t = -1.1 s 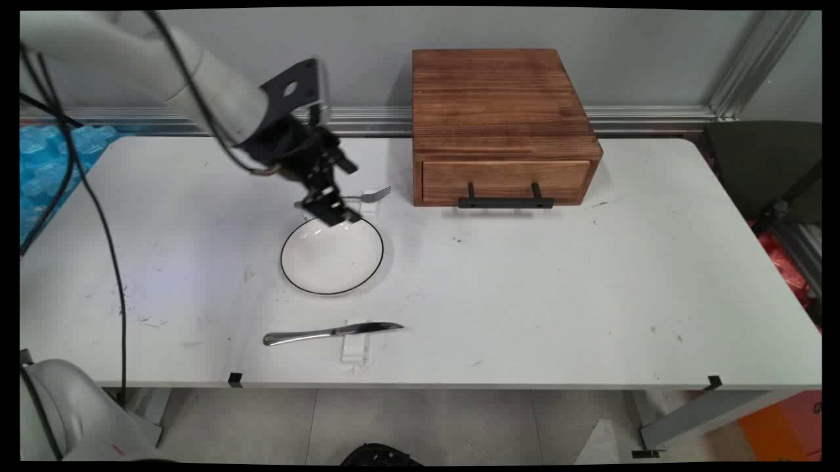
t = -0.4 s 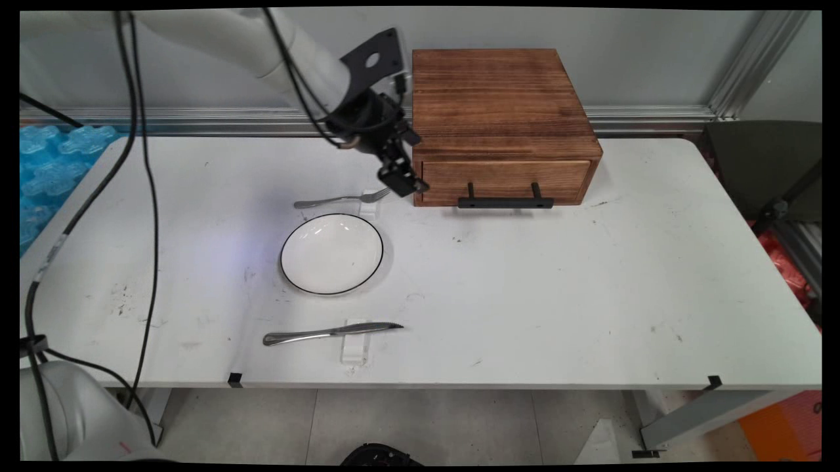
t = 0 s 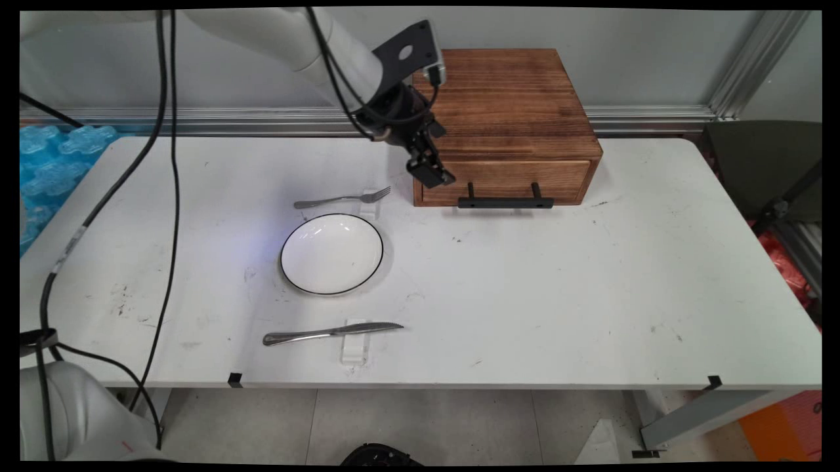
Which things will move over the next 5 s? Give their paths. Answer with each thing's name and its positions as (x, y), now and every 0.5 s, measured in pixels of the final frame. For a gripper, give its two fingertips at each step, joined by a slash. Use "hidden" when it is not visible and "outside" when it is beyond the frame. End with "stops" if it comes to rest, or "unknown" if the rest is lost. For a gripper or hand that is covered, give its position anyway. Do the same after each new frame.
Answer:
robot gripper: (448, 181)/(442, 134) (471, 174)/(466, 125) (488, 185)/(482, 136) (492, 202)/(487, 152) (497, 215)/(491, 165) (502, 227)/(495, 178) (504, 237)/(497, 188) (504, 244)/(497, 195) (505, 252)/(498, 202) (506, 262)/(500, 211) (509, 274)/(501, 221)

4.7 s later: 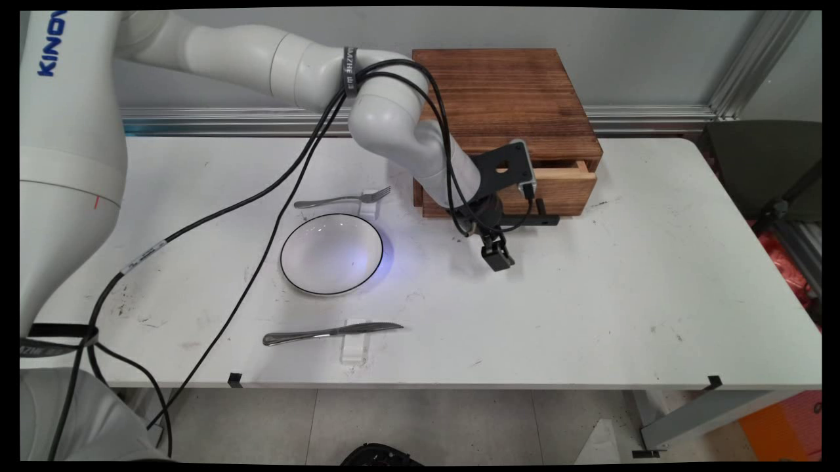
wooden drawer with black handle: (501, 153) (504, 162) (505, 170) (507, 178) (509, 189) (511, 200) (514, 211) (517, 222) (518, 235) (521, 246) (524, 252)
robot gripper: (507, 267)/(500, 215) (510, 280)/(502, 226) (513, 291)/(504, 236) (514, 306)/(505, 247) (517, 324)/(508, 262) (519, 344)/(510, 278) (522, 362)/(513, 293) (527, 383)/(515, 309) (530, 405)/(518, 326) (533, 427)/(521, 344) (535, 438)/(522, 354)

